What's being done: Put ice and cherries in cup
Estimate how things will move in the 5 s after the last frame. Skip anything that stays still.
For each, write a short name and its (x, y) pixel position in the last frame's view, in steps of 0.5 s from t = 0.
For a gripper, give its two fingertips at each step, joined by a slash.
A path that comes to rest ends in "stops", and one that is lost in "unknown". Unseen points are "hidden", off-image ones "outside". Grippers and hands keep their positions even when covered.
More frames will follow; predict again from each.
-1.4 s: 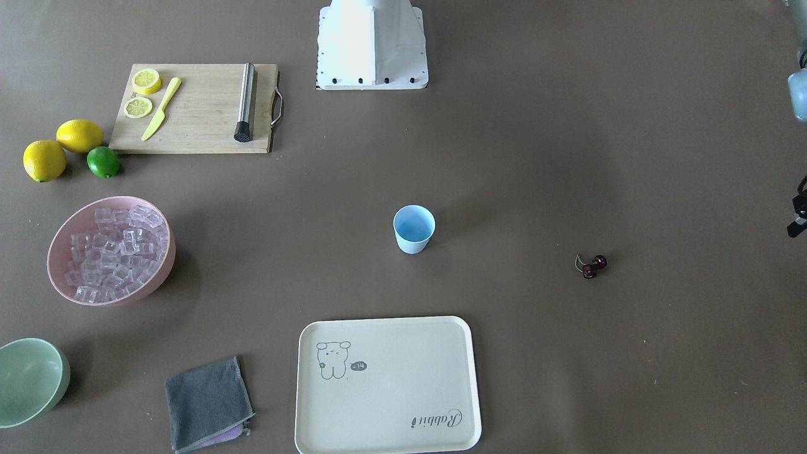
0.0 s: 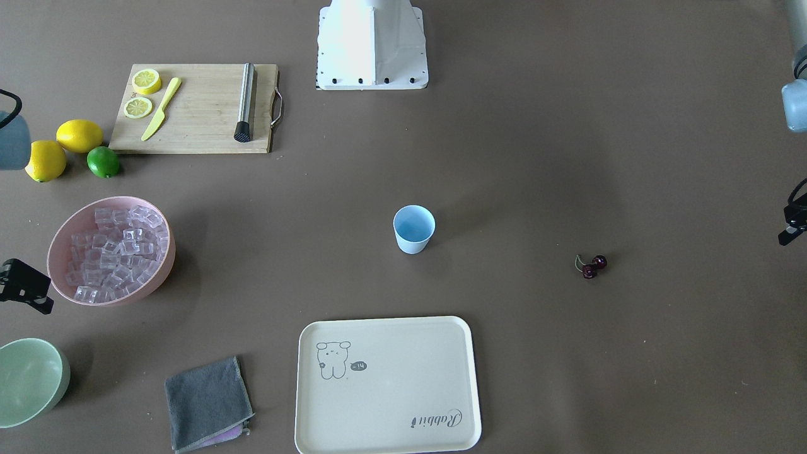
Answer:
robot's left gripper: outside/(785, 242) outside/(783, 244) outside/(782, 244) outside/(771, 249) outside/(768, 249) outside/(763, 249) outside/(760, 250) outside/(756, 251) (804, 270)/(748, 251) stops
robot's right gripper: (47, 309)/outside (110, 274)/(51, 287) (131, 259)/(76, 271) (143, 247)/(91, 260) (140, 241)/(89, 255) (138, 237)/(87, 252) (145, 239)/(95, 254) (140, 244)/(105, 254) (136, 246)/(111, 254) (126, 250)/(113, 253) (123, 248)/(110, 252)

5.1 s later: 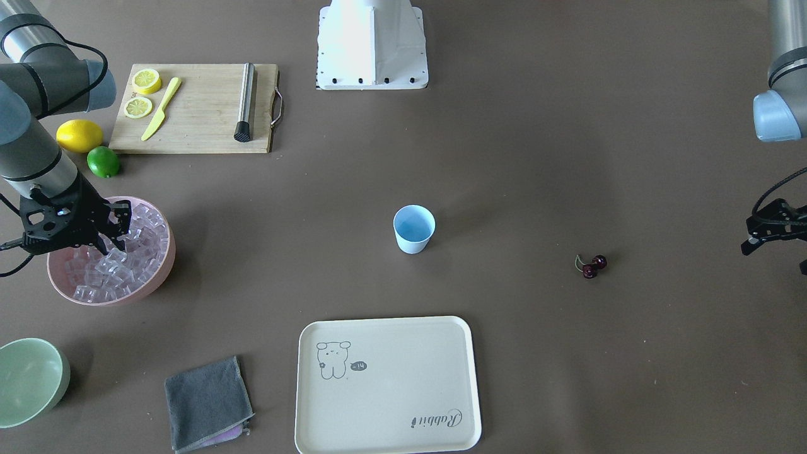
clear ice cube: (115, 253) (180, 237) (245, 221) (301, 213) (349, 214) (397, 215) hidden hidden hidden hidden hidden
robot's left gripper: (802, 270)/(746, 251) (801, 270)/(745, 251) (798, 271)/(742, 252) (797, 273)/(741, 255) (783, 273)/(729, 254) (778, 273)/(724, 254) (777, 273)/(723, 254) (776, 274)/(722, 256) (768, 273)/(715, 255) (755, 274)/(703, 255) (760, 277)/(706, 259)
robot's right gripper: (123, 248)/(110, 252) (117, 242)/(104, 246) (201, 218)/(186, 221) (350, 222)/(337, 225) (406, 217)/(394, 219) (419, 212)/(407, 214) (425, 225)/(413, 228) (427, 226)/(390, 236) (281, 222)/(222, 244) (131, 234)/(69, 265) (112, 241)/(57, 269)

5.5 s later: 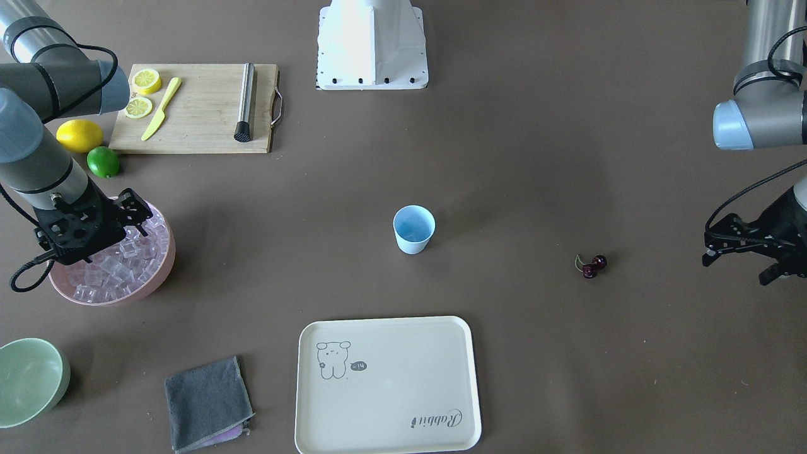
robot's right gripper: (144, 234)/(93, 259) (150, 238)/(100, 262) (152, 246)/(102, 270) (151, 250)/(101, 273) (143, 257)/(111, 272) (138, 260)/(121, 268) (130, 263)/(130, 263) (129, 264)/(128, 264) (146, 253)/(110, 271) (157, 245)/(107, 269) (154, 243)/(106, 268)

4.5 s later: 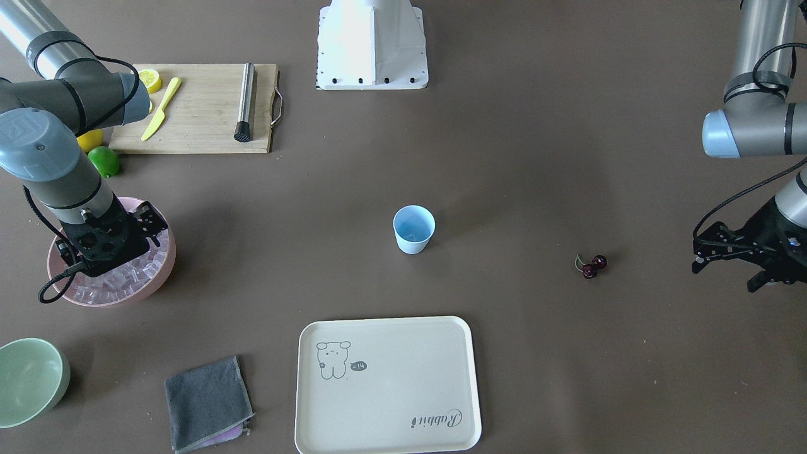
clear ice cube: hidden hidden hidden (132, 255) (130, 256) (140, 251) (159, 240) (205, 230) (329, 221) (397, 217) (414, 222)
robot's left gripper: (749, 287)/(696, 268) (747, 288)/(695, 270) (749, 289)/(697, 271) (746, 290)/(694, 272) (742, 290)/(691, 272) (740, 290)/(689, 271) (738, 290)/(686, 272) (733, 290)/(682, 271) (731, 291)/(680, 272) (726, 293)/(675, 274) (717, 293)/(667, 272)
robot's right gripper: (157, 245)/(107, 269) (155, 244)/(106, 268) (149, 243)/(101, 269) (146, 241)/(98, 267) (139, 248)/(109, 264) (138, 249)/(114, 262) (140, 241)/(114, 254) (226, 220)/(197, 232) (365, 211)/(338, 218) (415, 212)/(390, 218) (427, 219)/(404, 225)

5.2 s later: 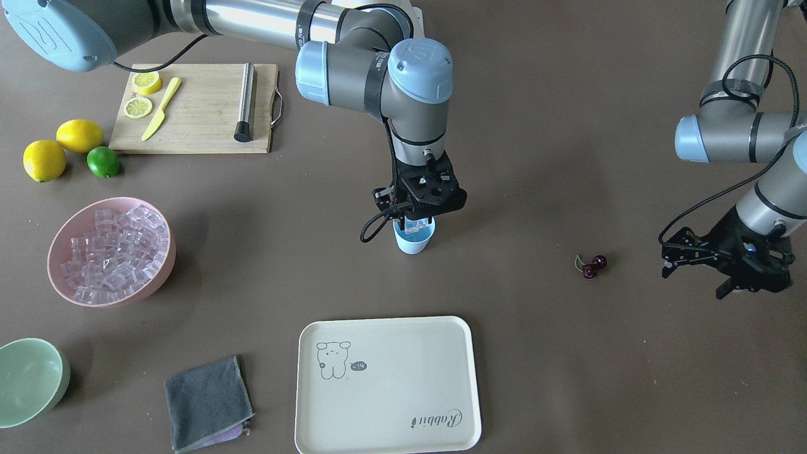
robot's left gripper: (717, 293)/(666, 273) (716, 293)/(666, 273) (716, 293)/(666, 273) (701, 294)/(650, 274) (643, 275)/(597, 255) (635, 268)/(590, 252) (628, 268)/(585, 252) (624, 269)/(581, 253) (613, 267)/(571, 251) (609, 270)/(580, 261) (596, 267)/(583, 263)
robot's right gripper: (428, 222)/(405, 228) (428, 219)/(405, 225) (429, 218)/(402, 225) (432, 225)/(385, 236) (329, 259)/(273, 277) (74, 294)/(4, 325) outside outside outside stops

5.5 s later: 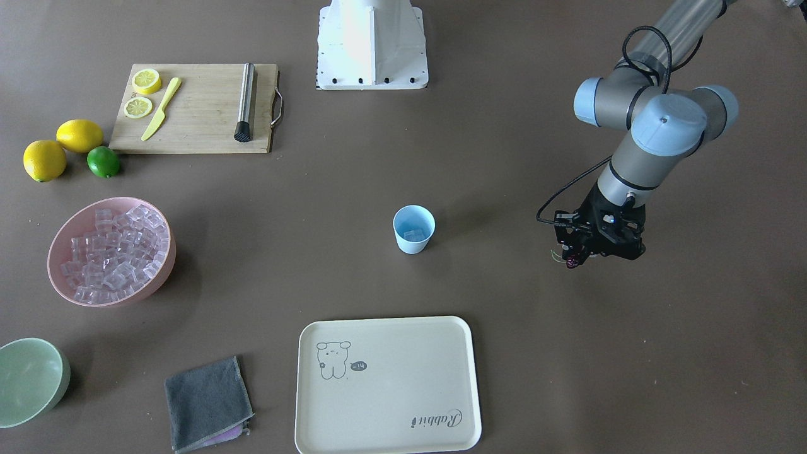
pair of dark red cherries: (570, 257) (516, 247) (461, 237) (417, 228) stops
robot's left gripper: (581, 258)/(568, 254) (501, 220)/(488, 216) (447, 227)/(434, 222) (428, 228)/(416, 224) (428, 228)/(416, 224) (433, 229)/(413, 221) (469, 235)/(430, 222) (579, 257)/(539, 249) (779, 257)/(720, 248) outside/(795, 208) outside

